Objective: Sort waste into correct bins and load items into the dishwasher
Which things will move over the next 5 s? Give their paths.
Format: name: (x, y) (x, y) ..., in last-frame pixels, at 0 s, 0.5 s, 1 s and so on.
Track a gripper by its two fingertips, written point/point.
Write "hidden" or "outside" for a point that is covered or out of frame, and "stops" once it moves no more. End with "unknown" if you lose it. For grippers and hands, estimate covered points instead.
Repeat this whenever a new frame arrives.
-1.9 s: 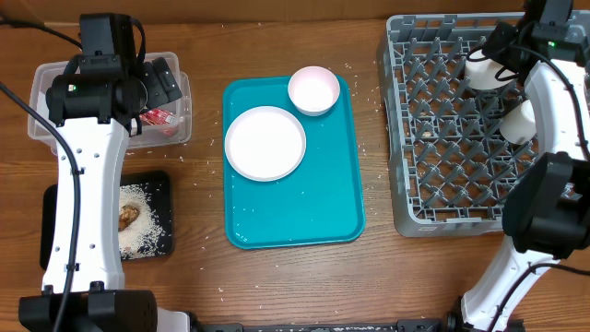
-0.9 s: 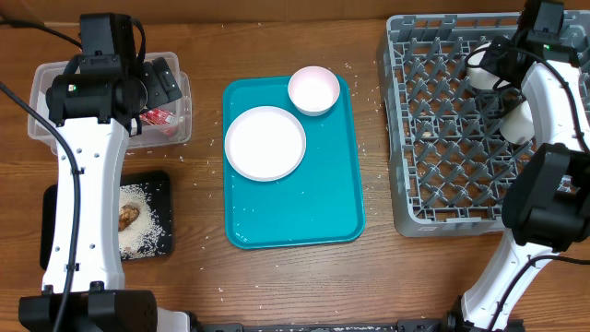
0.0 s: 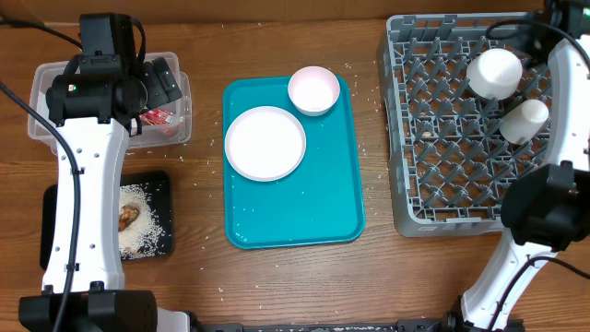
pink bowl: (313, 90) (313, 90) (313, 90) (313, 90) (313, 90) (313, 90) hidden (510, 71) (500, 103) (480, 123) (483, 138)
robot's right gripper: (532, 41)/(537, 43) (350, 32)/(382, 33) (295, 67)/(318, 63) (265, 92)/(287, 86) (280, 97)/(295, 93) (290, 89)/(290, 89) outside (549, 56)/(549, 56) (485, 92)/(485, 92) (498, 106)/(498, 106) (501, 120)/(501, 123)

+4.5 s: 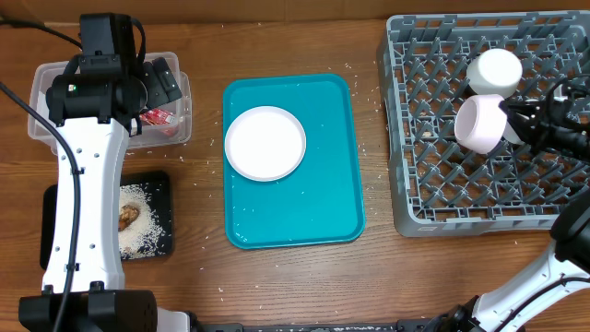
pink bowl: (480, 123) (483, 138) stops
pale pink plate: (265, 143) (265, 143) (265, 143) (265, 143) (265, 143) (265, 143) (265, 143) (265, 143) (265, 143) (265, 143) (306, 103)
robot's right gripper: (498, 106)/(498, 106) (501, 120)/(501, 123) (552, 111)/(557, 119) (493, 118)/(493, 118) (495, 133)/(495, 133) (495, 131)/(495, 131) (506, 129)/(506, 129) (516, 137)/(516, 137) (417, 70)/(445, 83) (300, 110)/(338, 113) (295, 144)/(314, 145)

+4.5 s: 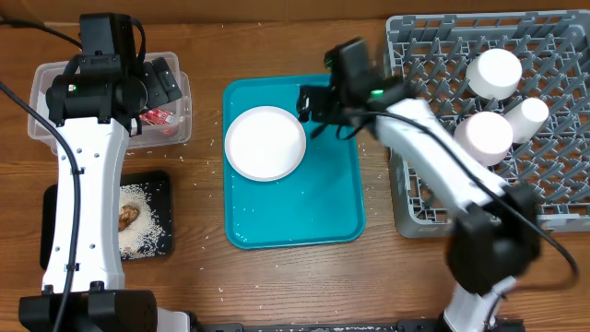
pale pink plate: (265, 143) (306, 103) (347, 64) (396, 29) (466, 18) (462, 26) (459, 33) (465, 50) stops
robot's right gripper: (300, 110)/(338, 113) (295, 144)/(314, 145) (315, 141)/(315, 141) (489, 31)/(490, 31) (503, 26)/(503, 26) (502, 39)/(505, 39) (442, 46)/(492, 52) (446, 104)/(504, 122) (449, 155)/(505, 178) (404, 173)/(448, 194) (400, 176)/(444, 196)

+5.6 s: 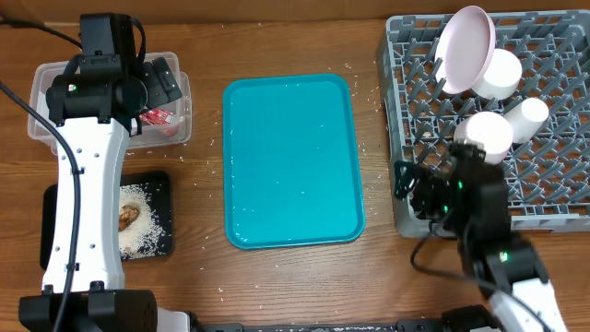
robot's left gripper: (113, 106)/(163, 84) (113, 106)/(163, 84) (113, 106)/(163, 84) (113, 106)/(163, 84) (113, 106)/(163, 84) (114, 107)/(163, 85) (129, 132)/(181, 121) (164, 177)/(212, 184) (172, 193)/(218, 200) (166, 202)/(214, 203) (158, 210)/(199, 196)
robot's right gripper: (397, 165)/(438, 175) (403, 185)/(444, 182) (415, 189)/(457, 185) (418, 188)/(462, 185) stops

